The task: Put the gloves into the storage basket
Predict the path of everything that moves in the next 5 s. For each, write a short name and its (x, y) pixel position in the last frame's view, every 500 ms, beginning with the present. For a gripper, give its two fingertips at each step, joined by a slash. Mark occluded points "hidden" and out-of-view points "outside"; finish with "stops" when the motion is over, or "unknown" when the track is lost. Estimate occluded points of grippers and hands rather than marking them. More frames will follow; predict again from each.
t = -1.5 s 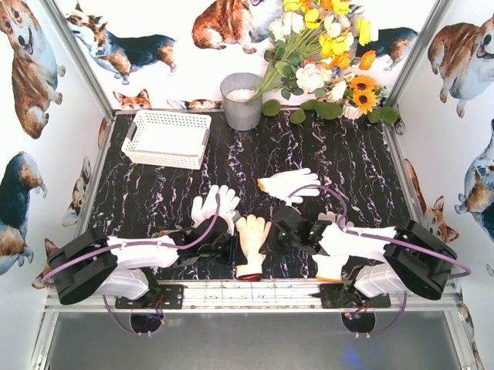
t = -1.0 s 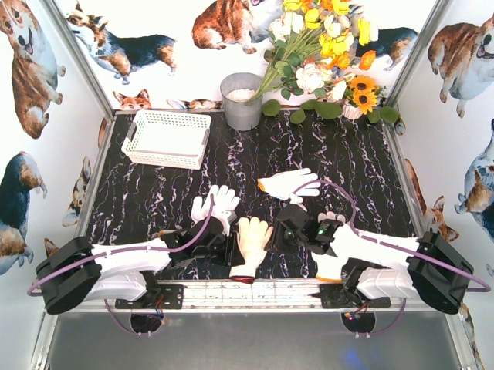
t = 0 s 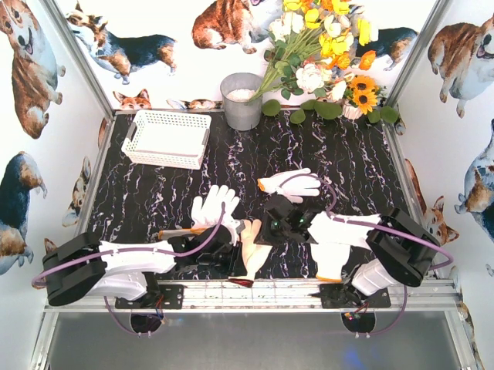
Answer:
cream glove with red cuff: (250, 249) (250, 249) (250, 250) (249, 250) (248, 250) (249, 248) (251, 248) (255, 252) (264, 247) (273, 242) (276, 242)
robot's left gripper: (244, 272)/(247, 273) (247, 241)/(261, 246) (227, 252)/(244, 257) (228, 263)/(240, 264) (230, 271)/(238, 271) (234, 270)/(237, 270) (238, 264)/(238, 264) (237, 267)/(237, 267) (241, 251)/(241, 251) (245, 233)/(252, 236) (210, 206)/(228, 209)
robot's right gripper: (255, 241)/(257, 241) (248, 219)/(258, 221) (253, 251)/(267, 253) (258, 263)/(268, 266) (258, 269)/(263, 271) (257, 269)/(261, 270) (261, 253)/(272, 256) (256, 232)/(268, 231) (262, 233)/(268, 233) (276, 235)/(287, 237) (256, 248)/(267, 245)

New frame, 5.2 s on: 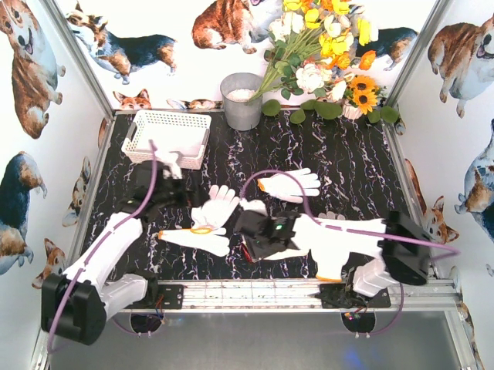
cream glove with red cuff: (276, 242) (275, 241) (273, 241) (272, 241) (273, 242) (273, 243) (270, 246) (269, 248) (271, 253) (275, 256) (276, 257)
robot's left gripper: (190, 197)/(210, 197) (181, 197)/(200, 195) (182, 197)/(201, 195) (185, 199)/(202, 197) (187, 201)/(203, 199) (200, 217)/(214, 215) (226, 237)/(237, 235) (234, 237)/(240, 236) (240, 237)/(245, 236) (242, 238)/(247, 238) (233, 236)/(241, 237)
robot's right gripper: (254, 255)/(264, 251) (247, 260)/(254, 255) (251, 264)/(256, 260) (250, 264)/(256, 259) (247, 260)/(253, 256) (249, 253)/(249, 253) (241, 250)/(241, 250) (239, 250)/(239, 250) (239, 250)/(239, 250) (238, 250)/(239, 250) (250, 248)/(260, 244)

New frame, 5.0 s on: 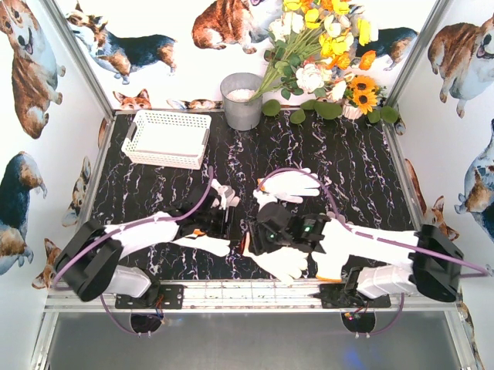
cream glove with red cuff: (276, 257) (276, 257) (276, 257) (273, 257) (271, 257) (270, 256) (270, 256) (270, 255) (265, 241) (250, 209) (229, 178)
robot's left gripper: (233, 236)/(241, 237) (223, 221)/(237, 223) (219, 225)/(233, 226) (217, 231)/(232, 233) (225, 232)/(237, 235) (236, 230)/(246, 235) (248, 240)/(252, 242) (255, 241)/(255, 241) (250, 231)/(251, 231) (242, 197)/(242, 197) (217, 159)/(217, 159)
robot's right gripper: (250, 248)/(260, 244) (251, 233)/(260, 226) (254, 240)/(259, 235) (249, 236)/(249, 236) (251, 235)/(251, 235) (253, 232)/(253, 232) (253, 231)/(254, 231) (253, 231)/(253, 231) (253, 230)/(265, 222) (271, 217)/(288, 210) (275, 223)/(292, 217)

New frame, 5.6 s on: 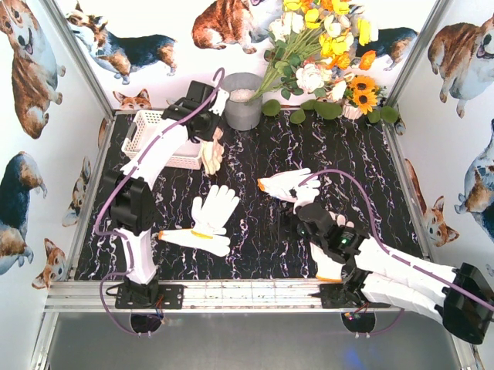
cream glove with red cuff: (211, 150) (202, 139) (196, 137) (187, 141) (178, 142) (170, 143) stops
robot's left gripper: (210, 135)/(211, 136) (195, 123)/(195, 123) (182, 124)/(182, 124) (177, 134)/(178, 134) (166, 135)/(167, 135) (159, 137)/(160, 137) (148, 134)/(162, 137) (132, 120)/(155, 123) (142, 130)/(168, 128) (134, 172)/(163, 170) (132, 176)/(162, 174)
robot's right gripper: (272, 227)/(288, 221) (265, 228)/(281, 223) (262, 227)/(278, 221) (261, 227)/(277, 222) (262, 227)/(278, 222) (261, 228)/(277, 223) (261, 227)/(276, 222) (263, 226)/(279, 220) (276, 214)/(295, 212) (306, 238)/(320, 242) (309, 247)/(318, 248)

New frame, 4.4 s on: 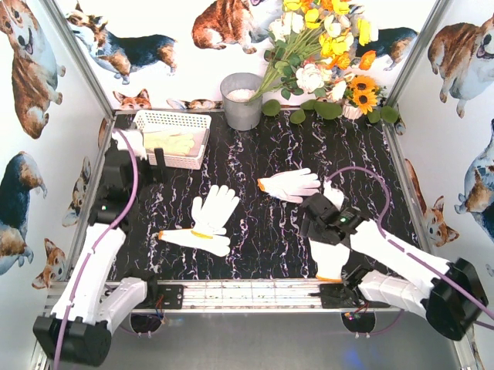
white glove with orange cuff: (330, 246) (330, 246) (325, 246) (298, 244) (259, 243) (259, 244) (257, 244) stops
robot's left gripper: (133, 166)/(163, 164) (133, 176)/(162, 174) (132, 176)/(161, 174) (131, 176)/(160, 175) (130, 176)/(160, 175) (131, 176)/(160, 175) (131, 176)/(161, 175) (137, 177)/(166, 177) stops
robot's right gripper: (305, 233)/(320, 237) (309, 247)/(320, 249) (307, 246)/(307, 246) (278, 246)/(278, 246) (239, 242)/(239, 242) (255, 241)/(255, 241) (238, 245)/(243, 244) (260, 231)/(269, 232) (274, 239)/(282, 241) (270, 232)/(275, 233) (272, 231)/(272, 231)

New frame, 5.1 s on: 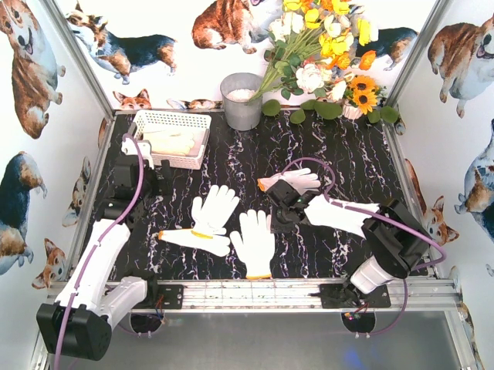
white glove with orange cuff: (255, 244) (262, 241) (270, 238) stops
white glove with yellow palm: (196, 240) (196, 240) (196, 240) (195, 240) (175, 229) (181, 190) (222, 209) (245, 228) (248, 224) (257, 230) (266, 236)
robot's left gripper: (141, 182)/(169, 180) (145, 214)/(170, 201) (154, 241)/(164, 223) (169, 244)/(173, 233) (151, 212)/(151, 212) (172, 174)/(173, 173) (224, 191)/(224, 191) (245, 210)/(245, 210) (247, 208)/(247, 208) (253, 198)/(258, 206) (264, 217)/(267, 226)
robot's right gripper: (273, 231)/(273, 231) (290, 228)/(290, 228) (287, 221)/(296, 223) (287, 223)/(296, 224) (289, 219)/(300, 221) (269, 215)/(281, 213) (257, 211)/(265, 207) (249, 215)/(255, 208) (255, 207)/(255, 207) (265, 218)/(265, 218) (269, 227)/(269, 227)

